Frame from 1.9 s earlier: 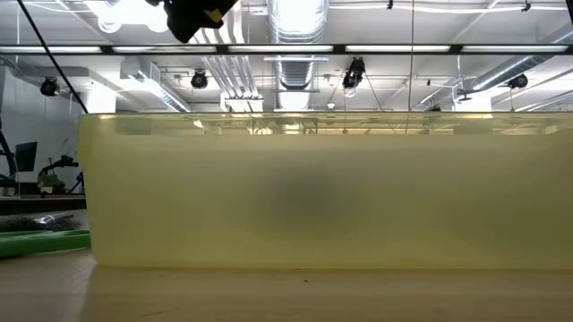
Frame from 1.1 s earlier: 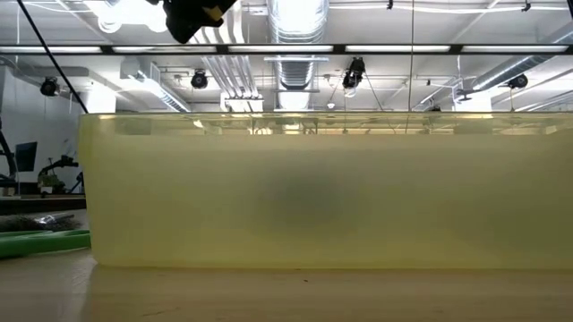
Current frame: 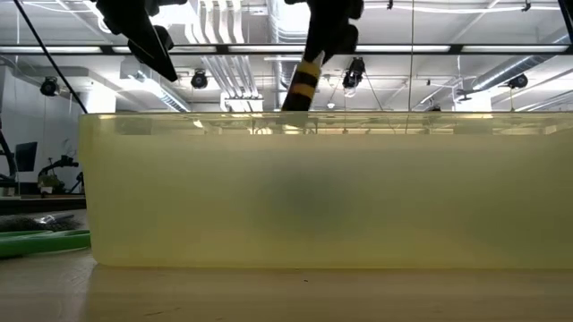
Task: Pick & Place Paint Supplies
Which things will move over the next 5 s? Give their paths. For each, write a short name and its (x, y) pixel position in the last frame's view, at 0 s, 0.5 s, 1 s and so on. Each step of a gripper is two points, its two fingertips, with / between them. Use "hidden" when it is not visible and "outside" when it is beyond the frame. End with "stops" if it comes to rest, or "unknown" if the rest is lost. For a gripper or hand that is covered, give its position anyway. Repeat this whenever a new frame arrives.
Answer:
black and yellow striped brush: (302, 89) (312, 106) (320, 123) hidden hidden hidden hidden hidden hidden hidden hidden
robot's left gripper: (175, 80)/(162, 62) (176, 81)/(164, 63) (177, 82)/(166, 65) (179, 83)/(169, 66) (179, 83)/(170, 66) (179, 82)/(170, 66) (179, 82)/(170, 65) (157, 94)/(135, 77) (78, 94)/(16, 75) (79, 184)/(12, 183) (70, 225)/(12, 228)
robot's right gripper: (311, 61)/(314, 69) (317, 87)/(322, 94) (322, 105)/(329, 112) (320, 134)/(327, 138) (304, 152)/(311, 154) (306, 153)/(317, 155) (302, 116)/(315, 122) (336, 55)/(348, 67) (374, 53)/(389, 69) (369, 38)/(384, 57) (368, 31)/(383, 50)

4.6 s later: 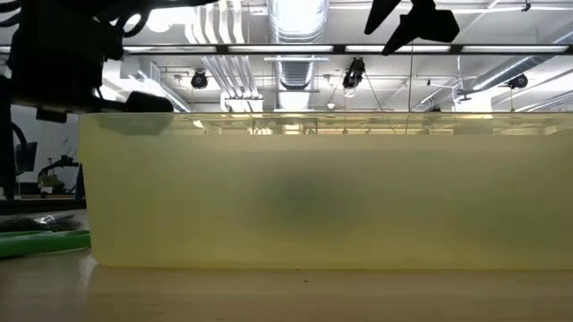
dark paintbrush with metal ferrule: (40, 222) (39, 220) (47, 187) (106, 126) (202, 92) hidden hidden hidden hidden hidden hidden
robot's left gripper: (79, 198)/(11, 198) (57, 232)/(8, 234) (25, 226)/(21, 226) (148, 105)/(147, 104) (248, 85)/(248, 85) (303, 125)/(303, 125) (304, 151)/(304, 150) (257, 127)/(253, 125) (202, 163)/(197, 164) (201, 199)/(194, 201) (205, 210)/(196, 211)
robot's right gripper: (368, 35)/(383, 54) (368, 31)/(383, 50) (367, 31)/(383, 51) (366, 32)/(381, 51) (364, 33)/(379, 51) (363, 34)/(379, 51) (364, 35)/(380, 52) (364, 34)/(379, 52) (365, 28)/(381, 46) (367, 23)/(384, 43) (369, 23)/(386, 44)

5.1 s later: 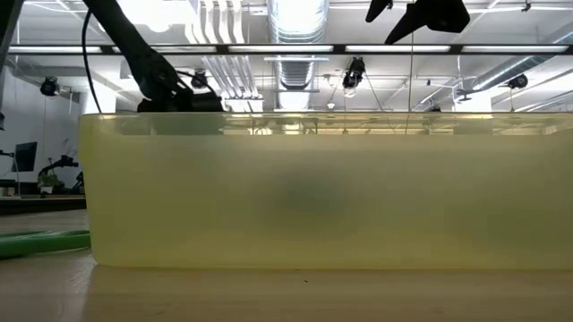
robot's left gripper: (203, 211)/(195, 212) (180, 216)/(179, 216) (178, 156)/(178, 156) (259, 129)/(259, 129) (279, 168)/(279, 168) (282, 164)/(282, 164) (283, 147)/(282, 147) (220, 94)/(209, 84) (52, 70)/(10, 44) outside outside

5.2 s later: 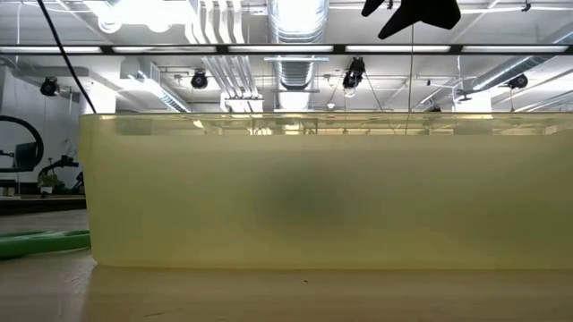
thin black paintbrush: hidden hidden hidden (38, 109) (158, 94) hidden hidden hidden hidden hidden hidden
robot's left gripper: outside outside outside outside (135, 84)/(135, 84) (244, 127)/(244, 127) (277, 156)/(277, 156) (278, 154)/(277, 155) (261, 135)/(255, 133) (129, 77)/(105, 62) (57, 129)/(8, 125)
robot's right gripper: (365, 17)/(379, 38) (365, 18)/(380, 38) (365, 18)/(380, 38) (365, 17)/(379, 38) (364, 19)/(378, 38) (363, 22)/(377, 40) stops

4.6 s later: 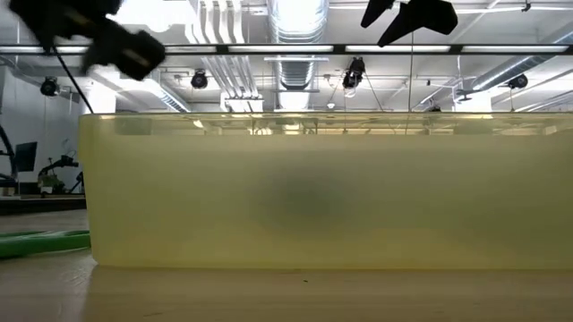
green-handled scissors: (40, 242) (40, 242) (40, 242) (40, 243) (40, 243) (39, 243) (31, 242) (13, 234) (10, 220) (17, 224) (19, 232)
robot's left gripper: (83, 76)/(48, 59) (69, 142)/(23, 140) (91, 179)/(65, 177) (117, 204)/(94, 204) (108, 226)/(83, 228) (86, 245)/(59, 248) (60, 253)/(56, 253) (16, 234)/(16, 234) (8, 209)/(8, 209) (41, 225)/(36, 226) (44, 226)/(38, 227)

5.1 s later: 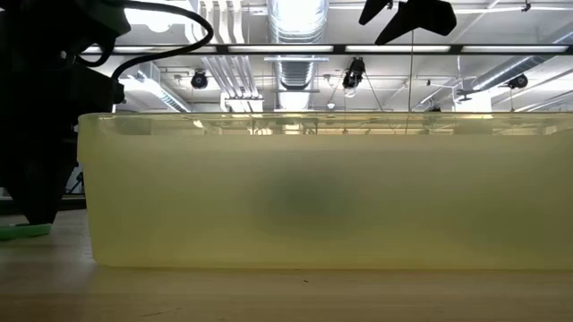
green-handled scissors: (19, 232) (45, 231) stops
robot's left gripper: (46, 226)/(40, 226) (93, 205)/(83, 206) (137, 166)/(122, 166) (170, 105)/(165, 101) (181, 101)/(178, 96) (181, 101)/(179, 95) (181, 101)/(179, 95) (180, 102)/(178, 96) (174, 107)/(173, 101) stops
robot's right gripper: (362, 26)/(376, 44) (362, 28)/(377, 46) (438, 84)/(459, 90) (471, 155)/(501, 160) (481, 195)/(513, 200) (474, 230)/(504, 230) (489, 231)/(490, 231) (447, 156)/(447, 156) (372, 124)/(372, 124) (343, 167)/(343, 167) (329, 172)/(330, 172)

